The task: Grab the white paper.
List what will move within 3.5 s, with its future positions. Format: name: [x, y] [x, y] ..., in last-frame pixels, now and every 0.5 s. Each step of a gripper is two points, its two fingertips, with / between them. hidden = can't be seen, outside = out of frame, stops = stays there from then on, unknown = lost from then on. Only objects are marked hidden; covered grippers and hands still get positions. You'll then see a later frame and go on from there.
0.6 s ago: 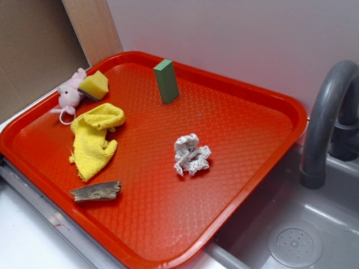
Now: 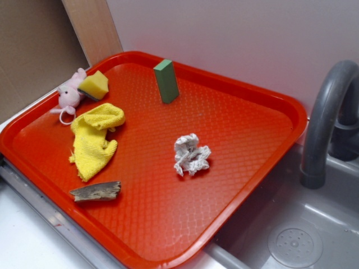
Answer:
crumpled white paper: [191, 155] [191, 155] [191, 155] [191, 155] [190, 155] [184, 142] [131, 83] [79, 24]
robot's right gripper: outside [13, 21]/[43, 22] [121, 65]/[156, 71] [164, 115]/[196, 132] [178, 150]/[207, 172] [188, 156]/[213, 174] [159, 139]/[176, 149] [86, 34]/[99, 35]

